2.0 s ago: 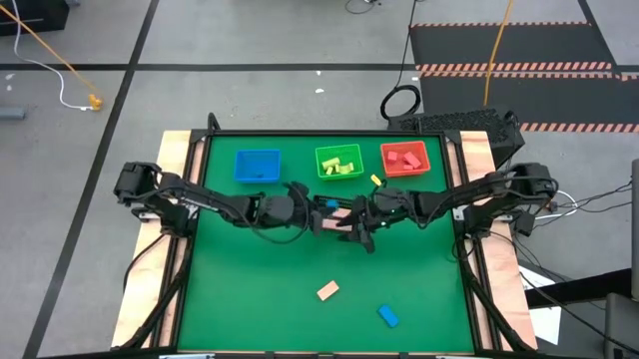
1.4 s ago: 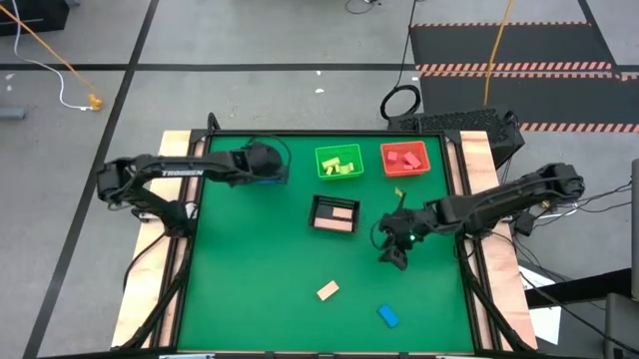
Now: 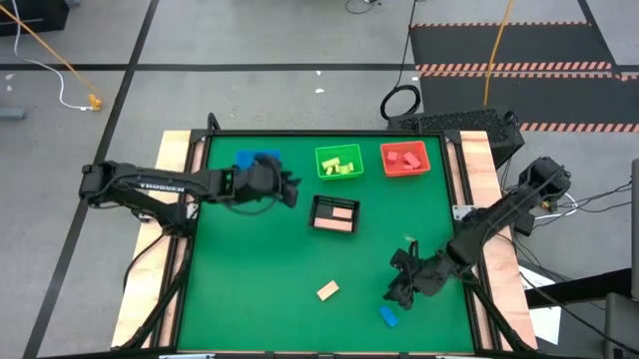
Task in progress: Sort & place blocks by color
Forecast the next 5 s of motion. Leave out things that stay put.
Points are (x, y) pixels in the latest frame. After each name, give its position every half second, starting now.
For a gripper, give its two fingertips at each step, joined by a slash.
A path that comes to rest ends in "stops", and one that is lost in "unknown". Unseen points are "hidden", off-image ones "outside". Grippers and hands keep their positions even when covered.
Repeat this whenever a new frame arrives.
blue block: (388, 316) (388, 316) (388, 314) (389, 310) (389, 306) (388, 297) (384, 274) (384, 273) (384, 271) stops
robot's left gripper: (292, 172)/(300, 178) (306, 209)/(311, 221) (300, 230)/(305, 242) (304, 235)/(309, 247) (304, 235)/(309, 247) (304, 235)/(309, 247) (304, 234)/(308, 247) (304, 235)/(308, 247) (304, 234)/(308, 246) (304, 231)/(309, 243) (305, 228)/(310, 240)
robot's right gripper: (384, 296)/(389, 287) (383, 324)/(380, 308) (384, 322)/(379, 305) (379, 317)/(380, 303) (386, 322)/(383, 309) (381, 288)/(380, 276) (371, 284)/(374, 272) (380, 276)/(384, 269) (378, 276)/(382, 269) (374, 283)/(379, 274) (377, 276)/(386, 265)

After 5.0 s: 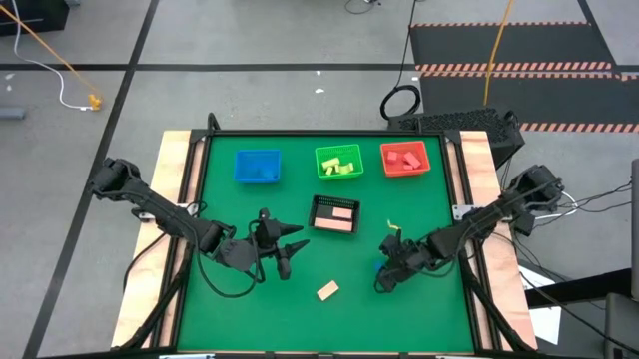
blue block: (381, 267) (379, 269) hidden (368, 254) (350, 246) (343, 252) (339, 248) (335, 240) (335, 235) (333, 217) (302, 174)
robot's left gripper: (305, 228)/(310, 240) (305, 224)/(310, 236) (304, 224)/(310, 236) (304, 225)/(310, 236) (321, 235)/(326, 247) (331, 237)/(336, 253) (339, 235)/(341, 258) (342, 228)/(344, 248) (343, 232)/(344, 242) (341, 219)/(343, 229) (308, 170)/(314, 174)
robot's right gripper: (377, 276)/(386, 265) (373, 272)/(382, 260) (379, 263)/(383, 254) (368, 260)/(370, 253) (342, 238)/(343, 229) (341, 258)/(339, 248) (338, 248)/(336, 238) (333, 246)/(332, 236) (333, 246)/(330, 232) (360, 238)/(359, 215) (359, 257)/(357, 238)

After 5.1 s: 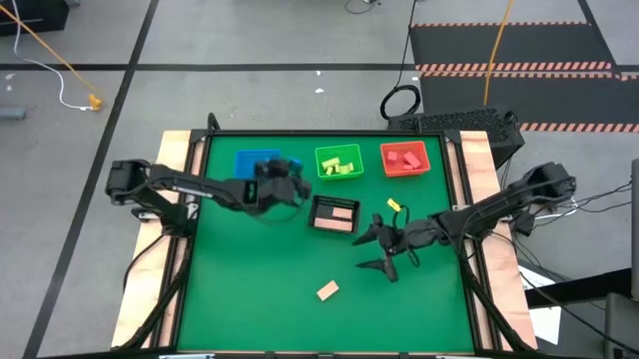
blue block: (295, 165) hidden hidden hidden (257, 169) stops
plain wooden block: (327, 290) (327, 290) (327, 290) (327, 290) (327, 290) (328, 290) (328, 288) (328, 286) (325, 280) (324, 277) (324, 274)
robot's left gripper: (297, 164)/(304, 167) (266, 168)/(274, 170) (258, 162)/(267, 163) (279, 169)/(287, 172) (304, 193)/(311, 197) (314, 213)/(320, 219) (312, 246)/(315, 254) (314, 269)/(315, 280) (321, 272)/(322, 284) stops
robot's right gripper: (356, 263)/(353, 243) (342, 269)/(338, 250) (339, 275)/(336, 257) (342, 295)/(335, 275) (334, 301)/(329, 281) (325, 300)/(321, 281) (325, 293)/(324, 286) (324, 292)/(323, 284) (322, 287)/(321, 279) (319, 283)/(318, 275) (322, 278)/(321, 270)

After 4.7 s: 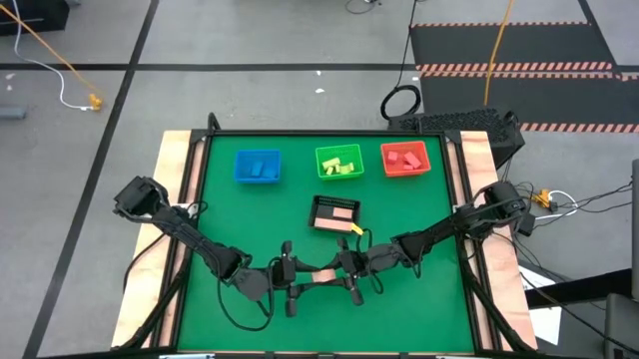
plain wooden block: (323, 276) (325, 273) (326, 270) (326, 272) (329, 258) (332, 226) (330, 215) (328, 220) stops
robot's left gripper: (321, 271)/(322, 282) (321, 269)/(323, 280) (321, 270)/(322, 281) (321, 271)/(322, 280) (323, 267)/(324, 276) (328, 219)/(331, 226) (328, 206)/(332, 213) (326, 200)/(335, 218) (295, 187)/(304, 206) (251, 174)/(264, 190) (241, 173)/(253, 190)
robot's right gripper: (320, 284)/(318, 275) (322, 274)/(321, 266) (324, 273)/(322, 264) (324, 272)/(323, 264) (340, 273)/(336, 247) (364, 262)/(361, 238) (368, 258)/(366, 234) (369, 255)/(367, 232) (375, 244)/(374, 221) (379, 243)/(378, 221) (386, 248)/(382, 227)

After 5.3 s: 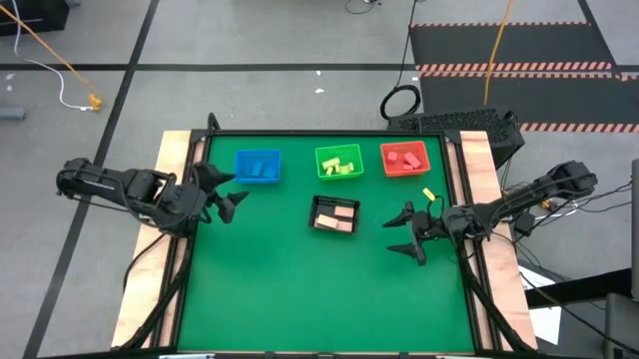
robot's left gripper: (238, 176)/(250, 192) (254, 195)/(264, 210) (266, 208)/(270, 224) (261, 207)/(267, 220) stops

